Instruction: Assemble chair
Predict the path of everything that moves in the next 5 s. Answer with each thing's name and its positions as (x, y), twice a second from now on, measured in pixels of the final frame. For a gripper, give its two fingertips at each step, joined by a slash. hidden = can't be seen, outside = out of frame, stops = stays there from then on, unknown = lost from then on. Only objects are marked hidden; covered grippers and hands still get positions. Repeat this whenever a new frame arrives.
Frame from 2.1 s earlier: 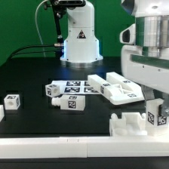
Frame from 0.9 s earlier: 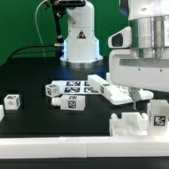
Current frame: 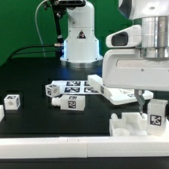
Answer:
gripper: (150, 113)/(166, 114) (150, 110)/(160, 114) (154, 109)/(155, 115) (153, 106)/(155, 118) (143, 90)/(148, 99) (134, 93)/(144, 102) (98, 94)/(124, 97) (88, 95)/(121, 93) (81, 94)/(111, 87) (84, 98)/(97, 88) (78, 99)/(90, 89)

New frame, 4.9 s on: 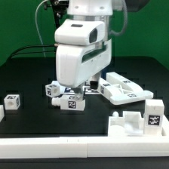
white chair leg: (69, 102) (69, 102) (69, 102) (70, 102) (71, 101) (73, 101) (74, 101) (74, 101) (74, 101) (72, 101) (69, 100)
gripper: (82, 98)/(93, 89) (69, 100)/(80, 92) (68, 102)/(80, 93) (66, 104)/(76, 97) (70, 100)/(80, 99) (68, 99)/(79, 100) (59, 95)/(80, 95) (60, 96)/(85, 96) (59, 98)/(84, 98) (57, 101)/(80, 103) (62, 102)/(73, 103)

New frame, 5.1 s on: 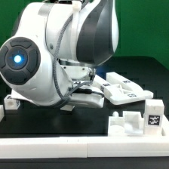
white chair leg: (69, 100) (75, 83) (83, 79) (88, 77) (117, 89) (121, 100) (119, 107) (117, 112) stops
gripper: (62, 102)/(73, 103) (70, 81)/(82, 81) (74, 80)/(86, 80) (82, 69)/(97, 69) (104, 78)/(120, 77) (111, 85)/(127, 85) (112, 97)/(127, 97) (110, 101)/(125, 102) (109, 104)/(126, 105) (96, 100)/(131, 100) (105, 101)/(140, 101)

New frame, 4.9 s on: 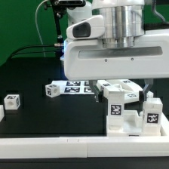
white chair leg: (152, 116) (152, 116) (152, 116) (155, 117) (157, 119) stops
white chair leg: (116, 112) (116, 112) (117, 112) (119, 114) (121, 115) (121, 115) (121, 115) (121, 116) (121, 116) stops
white chair seat: (133, 125) (133, 125) (133, 125) (135, 126) (137, 127) stops
gripper: (104, 101)/(139, 101) (101, 101)/(135, 101) (111, 101)/(125, 102) (116, 102)/(125, 106) (118, 103)/(123, 108) (108, 101)/(135, 108) (105, 105)/(140, 105) (114, 105)/(130, 106) (117, 105)/(126, 109) (118, 105)/(122, 110) (109, 104)/(136, 110)

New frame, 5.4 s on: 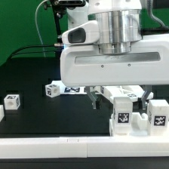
gripper: (102, 108)/(138, 108) (110, 109)/(129, 109) (113, 107)/(123, 111) (117, 106)/(118, 111) (113, 101)/(138, 110) (106, 106)/(141, 110) (115, 109)/(130, 111) (118, 108)/(125, 113) (120, 107)/(125, 116) (113, 106)/(140, 115) (105, 110)/(140, 111)

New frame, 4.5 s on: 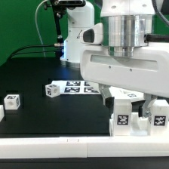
gripper: (113, 106)/(140, 115) (105, 110)/(140, 111) (113, 110)/(131, 112) (116, 109)/(128, 113) (121, 109)/(123, 115) (124, 109)/(121, 115) (115, 105)/(133, 116) (107, 109)/(139, 115) (107, 111)/(136, 114) (114, 111)/(126, 114) (118, 109)/(120, 115)

